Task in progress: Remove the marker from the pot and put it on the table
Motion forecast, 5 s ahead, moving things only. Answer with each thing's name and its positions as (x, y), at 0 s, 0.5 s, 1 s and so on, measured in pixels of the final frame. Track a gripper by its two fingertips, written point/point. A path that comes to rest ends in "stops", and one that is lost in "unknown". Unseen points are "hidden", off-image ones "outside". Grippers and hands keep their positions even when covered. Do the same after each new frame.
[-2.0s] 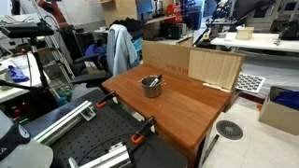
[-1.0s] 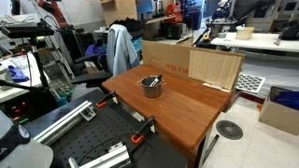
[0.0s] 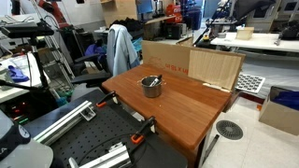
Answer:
gripper: outside/(81, 2) (102, 26)/(98, 27) (115, 54)/(110, 49) (127, 71)/(120, 64) (135, 75)/(128, 68) (140, 87)/(133, 79) stops

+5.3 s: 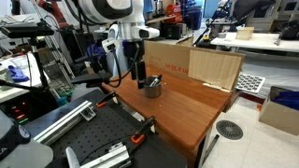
gripper: (141, 88)/(135, 80) (141, 88)/(135, 80) (141, 88)/(135, 80) (141, 88)/(135, 80) (141, 88)/(135, 80) (141, 88)/(135, 80) (141, 88)/(135, 80) (141, 88)/(135, 80) (142, 89)/(136, 81) (152, 86)/(144, 78) (156, 91)/(149, 81)

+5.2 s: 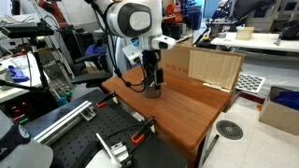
white marker with black cap: (154, 83) (154, 83) (154, 83) (154, 83) (154, 83) (156, 82) (165, 73) (178, 83) (180, 94) (179, 105) (178, 108)
gripper: (157, 89)/(150, 80) (159, 86)/(151, 77) (160, 81)/(152, 74) (161, 83)/(156, 78) (160, 82)/(159, 80) (162, 80)/(160, 78) (173, 67)/(170, 65) (190, 77)/(187, 74) (186, 98)/(183, 95) (189, 107)/(186, 103) (189, 110)/(184, 104)

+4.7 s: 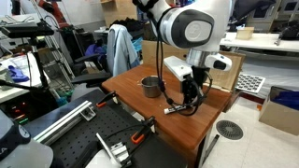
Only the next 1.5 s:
gripper: (188, 109)/(186, 105) (191, 110)/(183, 102) (195, 109)/(183, 97) (194, 91)/(182, 82)

